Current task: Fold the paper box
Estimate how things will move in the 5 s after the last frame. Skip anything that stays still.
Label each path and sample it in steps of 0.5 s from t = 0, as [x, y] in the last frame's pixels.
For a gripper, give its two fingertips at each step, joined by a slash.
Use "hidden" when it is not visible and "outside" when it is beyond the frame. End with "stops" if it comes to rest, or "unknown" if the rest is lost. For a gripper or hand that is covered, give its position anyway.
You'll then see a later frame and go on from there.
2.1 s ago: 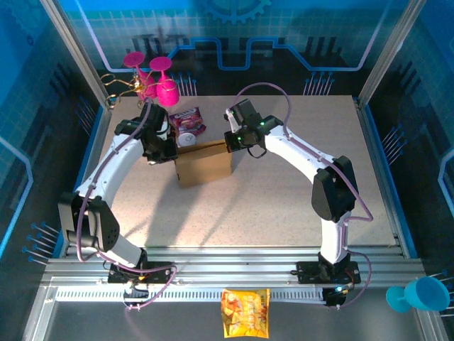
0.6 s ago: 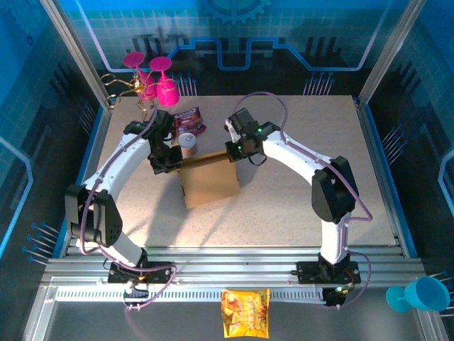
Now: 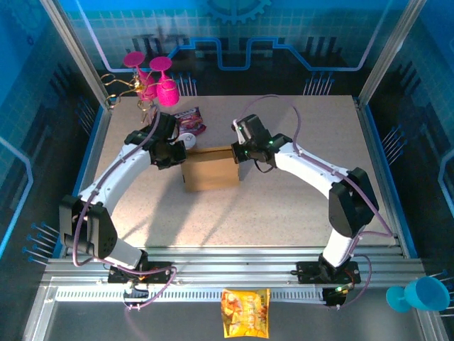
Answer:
robot's left gripper: [181, 160]/[181, 160] [182, 163]/[182, 163] [181, 166]/[181, 166] [181, 167]/[181, 167] [182, 167]/[182, 167] [182, 167]/[182, 167] [182, 167]/[182, 167] [182, 167]/[182, 167] [182, 168]/[182, 168] [177, 170]/[189, 169] [167, 169]/[180, 159]
robot's right gripper: [237, 150]/[237, 150] [239, 153]/[240, 152] [238, 158]/[242, 157] [237, 156]/[254, 159] [233, 146]/[241, 164] [234, 147]/[238, 166] [234, 143]/[238, 163] [233, 144]/[237, 162] stops

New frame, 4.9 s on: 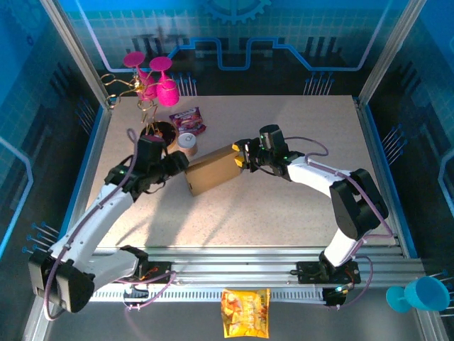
brown cardboard box: [213, 170] [213, 170] [214, 170] [214, 170] [226, 175] [228, 175] [228, 175] [236, 174] [245, 173] stops
robot's left gripper: [170, 169]/[184, 161] [180, 173]/[186, 164] [185, 174]/[187, 171] [186, 174]/[187, 172] [202, 186]/[204, 184] [195, 204]/[202, 196] [197, 178]/[203, 171] [211, 174]/[217, 168] [202, 164]/[220, 149] [129, 178]/[154, 164] [132, 182]/[158, 176]
robot's right gripper: [234, 148]/[236, 158] [234, 149]/[236, 158] [236, 152]/[237, 157] [237, 153]/[239, 159] [256, 167]/[261, 178] [272, 186]/[281, 199] [250, 161]/[260, 168] [257, 168]/[267, 175] [282, 156]/[301, 168] [322, 155]/[348, 165] [302, 165]/[327, 164]

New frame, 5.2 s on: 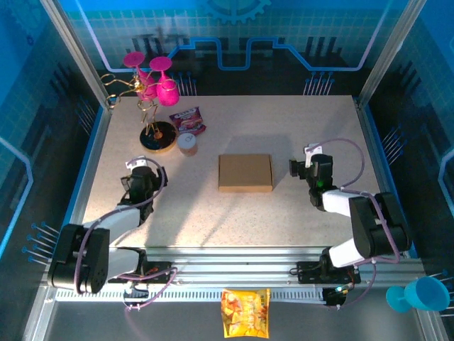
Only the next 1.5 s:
robot's left gripper: [133, 176]/[157, 169] [137, 169]/[161, 164] [142, 159]/[165, 156] [142, 160]/[166, 158]

